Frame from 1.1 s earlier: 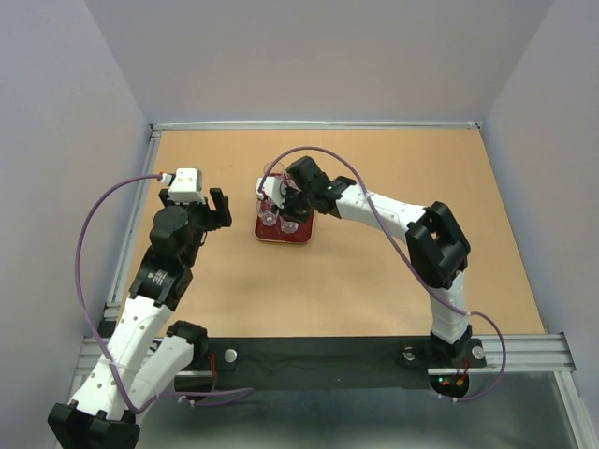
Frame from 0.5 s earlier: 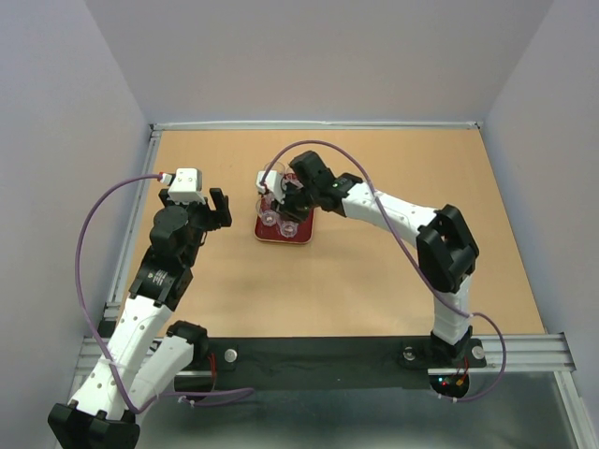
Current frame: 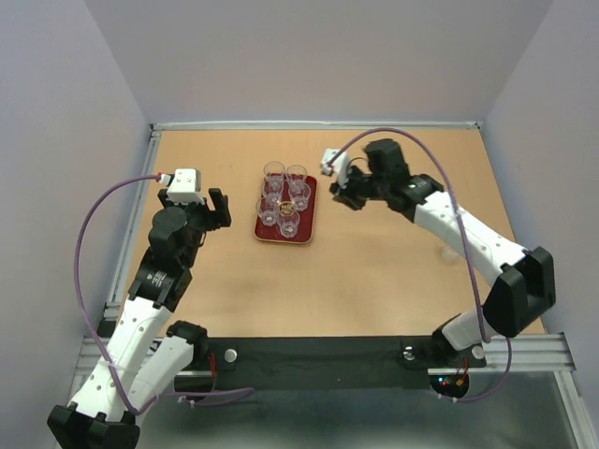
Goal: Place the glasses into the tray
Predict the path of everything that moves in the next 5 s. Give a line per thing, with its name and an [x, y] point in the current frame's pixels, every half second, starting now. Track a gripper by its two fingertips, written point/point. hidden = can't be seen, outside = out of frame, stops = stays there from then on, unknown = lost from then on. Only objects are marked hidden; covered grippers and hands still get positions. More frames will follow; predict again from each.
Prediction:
clear drinking glass: [454, 248] [454, 248] [454, 248] [452, 248] [426, 240] [354, 211] [315, 218] [308, 215] [304, 217] stops
robot's right gripper: [336, 198]/[339, 190] [444, 213]/[454, 208] [465, 244]/[476, 241] [461, 251]/[464, 250] [444, 240]/[445, 240] [356, 204]/[357, 203] [320, 213]/[321, 212] [313, 207]/[313, 206] [308, 211]/[309, 210] [305, 216]/[309, 211] [307, 205]/[314, 194]

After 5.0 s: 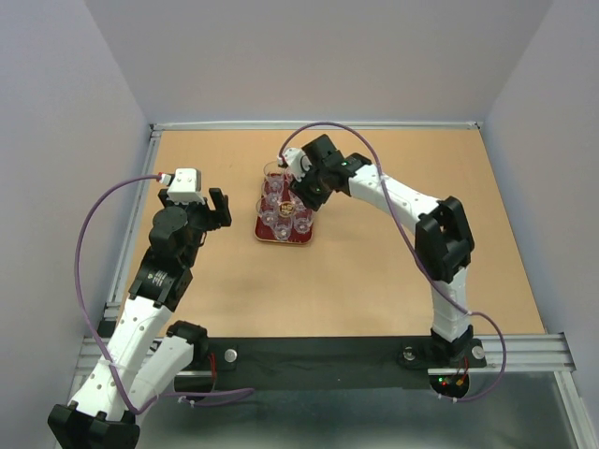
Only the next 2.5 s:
robot's left gripper: [196, 195]/[226, 195] [193, 195]/[223, 195] [187, 196]/[218, 195] stops
robot's right gripper: [307, 206]/[314, 195] [344, 187]/[358, 170] [431, 189]/[467, 184] [468, 195]/[504, 209] [483, 196]/[518, 215] [487, 197]/[521, 217]

